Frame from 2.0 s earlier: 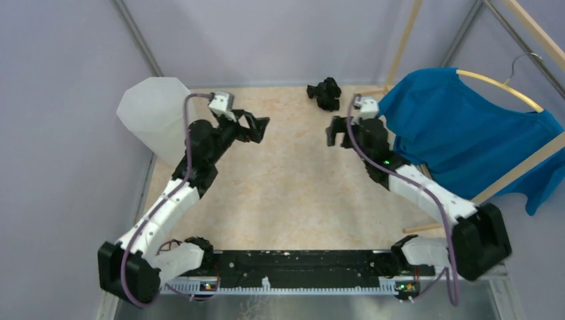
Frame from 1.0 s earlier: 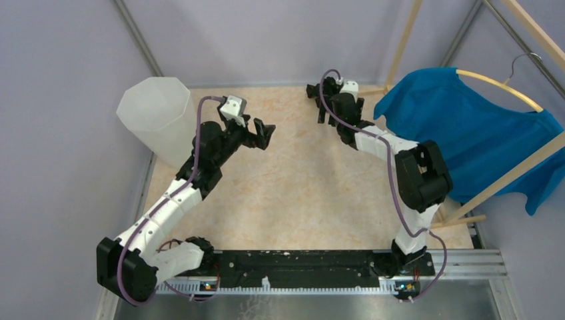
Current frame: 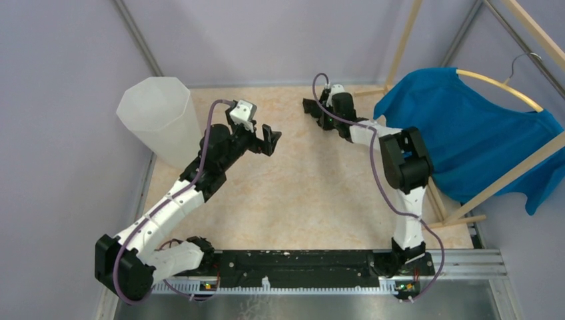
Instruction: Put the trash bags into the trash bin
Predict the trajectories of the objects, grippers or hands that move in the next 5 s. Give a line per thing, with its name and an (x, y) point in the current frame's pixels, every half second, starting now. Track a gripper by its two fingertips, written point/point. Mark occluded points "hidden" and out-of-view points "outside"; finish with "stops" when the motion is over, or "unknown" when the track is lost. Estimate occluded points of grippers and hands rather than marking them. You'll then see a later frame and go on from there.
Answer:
black trash bag: (321, 110) (312, 154) (315, 153) (316, 155) (319, 159) (293, 149) (279, 154) (285, 154) (278, 156) stops
robot's left gripper: (257, 122)/(280, 132) (273, 126)/(293, 136) (295, 143)/(309, 155) (300, 146)/(315, 162) (296, 147)/(301, 151) (276, 128)/(276, 128) (276, 130)/(276, 130) (272, 130)/(272, 130) stops
robot's right gripper: (321, 121)/(321, 121) (317, 161)/(317, 161) (324, 154)/(324, 154) (323, 157)/(323, 156) (324, 159)/(324, 159) (341, 164)/(350, 165) (324, 163)/(338, 158) (313, 173)/(318, 165) (306, 179)/(309, 171) (294, 188)/(297, 183) (289, 186)/(291, 179)

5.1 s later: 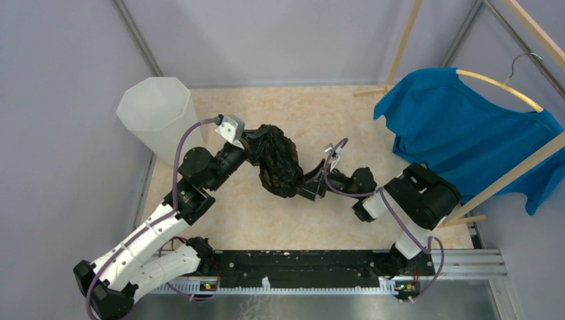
black trash bag: (278, 160) (284, 159) (285, 156) (282, 158) (283, 160) (300, 165) (320, 173) (320, 174) (320, 174) (320, 175) (315, 175)
robot's left gripper: (271, 129)/(271, 129) (271, 129)/(271, 129) (269, 128)/(269, 128) (270, 128)/(270, 128) (273, 130)/(273, 130) (275, 125)/(287, 130) (279, 135)/(301, 146) (295, 153)/(312, 161) (300, 161)/(309, 163) (303, 161)/(303, 161) (285, 155)/(285, 155)
robot's right gripper: (290, 188)/(293, 180) (300, 188)/(306, 177) (313, 182)/(326, 171) (301, 185)/(307, 175) (291, 178)/(292, 176) (321, 166)/(321, 166) (349, 177)/(349, 177) (347, 175)/(347, 175) (345, 176)/(345, 176) (345, 177)/(346, 177) (345, 184)/(346, 184)

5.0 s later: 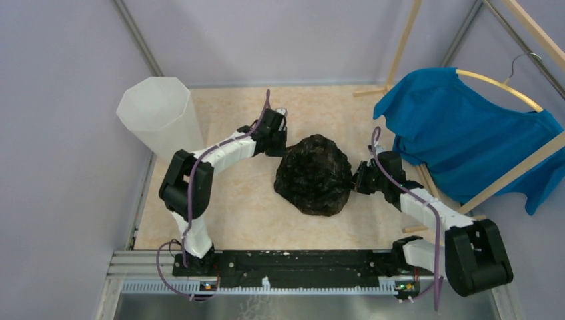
black trash bag: (314, 175) (307, 84) (310, 64) (303, 111) (295, 157) (284, 172) (285, 178) (296, 174) (329, 171) (373, 173) (375, 178)
robot's left gripper: (285, 154)/(285, 154) (271, 44)/(271, 44) (270, 102)/(270, 102) (258, 166)/(258, 166) (275, 141)/(275, 141) (296, 150)/(296, 150) (300, 149)/(300, 149) (289, 147)/(302, 148) (187, 111)/(219, 104) (173, 103)/(200, 98) (185, 104)/(196, 103)
robot's right gripper: (345, 184)/(346, 184) (352, 35)/(352, 35) (329, 115)/(329, 115) (338, 158)/(338, 158) (324, 148)/(324, 148) (302, 151)/(302, 151) (294, 164)/(299, 157) (307, 151)/(307, 151) (361, 152)/(362, 152) (376, 155)/(376, 155) (368, 157)/(368, 157)

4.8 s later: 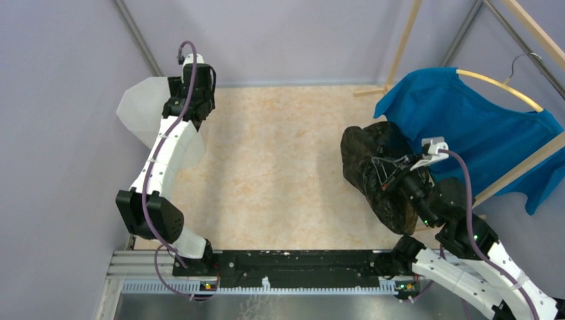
black trash bag: (383, 174) (366, 182) (357, 185) (366, 182) (377, 179) (365, 149) (323, 104) (275, 106) (250, 118) (270, 123) (284, 127)
white trash bin: (162, 120) (163, 124) (203, 129) (244, 138) (271, 146) (269, 146) stops
robot's left gripper: (179, 103)/(200, 101) (188, 104)/(193, 103) (213, 108)/(213, 108) (295, 144)/(295, 144) (309, 153)/(309, 153) (289, 149)/(312, 158) (242, 150)/(268, 160) (212, 156)/(236, 162) (210, 163)/(228, 173) (210, 158)/(232, 162) (228, 130)/(253, 132)
robot's right gripper: (373, 156)/(373, 156) (367, 157)/(367, 157) (367, 157)/(367, 157) (371, 156)/(371, 156) (393, 151)/(393, 151) (381, 136)/(381, 136) (297, 63)/(298, 63) (265, 73)/(266, 73) (303, 89)/(303, 89) (322, 79)/(322, 79) (302, 94)/(302, 94)

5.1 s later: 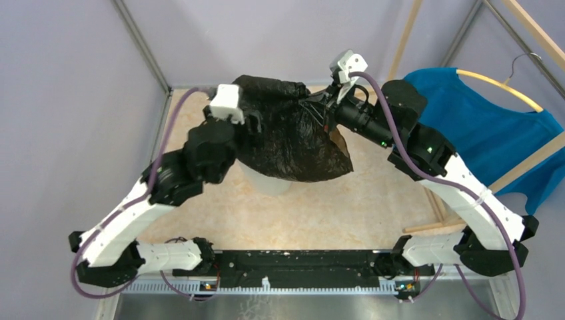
black trash bag: (284, 130) (297, 126) (290, 130) (284, 133) (287, 130) (283, 127) (280, 121) (279, 117) (272, 118) (272, 127) (267, 131)
robot's left gripper: (235, 121)/(261, 124) (253, 139)/(269, 142) (239, 131)/(265, 140) (226, 88)/(256, 87) (242, 84)/(260, 82) (248, 122)/(262, 122) (198, 115)/(228, 111) (248, 139)/(267, 150) (256, 136)/(258, 137) (253, 148)/(263, 150) (226, 138)/(251, 145)
robot's right gripper: (300, 98)/(300, 98) (294, 84)/(294, 84) (286, 94)/(286, 94) (280, 108)/(280, 108) (278, 104)/(278, 104) (263, 86)/(263, 86) (268, 79)/(268, 79) (264, 78)/(264, 78) (259, 78)/(260, 78) (257, 98)/(257, 98) (257, 106)/(257, 106)

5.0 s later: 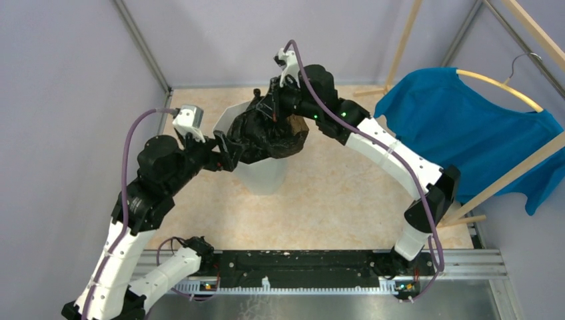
black trash bag: (267, 131) (259, 137) (281, 136) (282, 135) (285, 132) (285, 132) (284, 132) (284, 132) (286, 132) (285, 131) (280, 132)
white trash bin: (253, 146) (253, 146) (282, 145) stops
robot's left gripper: (219, 141)/(244, 145) (219, 155)/(235, 154) (252, 145)/(264, 147) (238, 146)/(258, 150) (261, 133)/(275, 135) (269, 131)/(275, 132) (270, 135)/(270, 135) (268, 136)/(268, 136) (269, 137)/(269, 137) (267, 139)/(267, 139) (251, 149)/(252, 149)
robot's right gripper: (256, 107)/(256, 106) (238, 122)/(238, 122) (261, 130)/(261, 130) (269, 113)/(269, 113) (267, 107)/(267, 107) (264, 105)/(264, 105) (266, 114)/(285, 107) (307, 110)/(334, 103) (289, 127)/(304, 109) (281, 117)/(288, 104) (285, 103)/(285, 103)

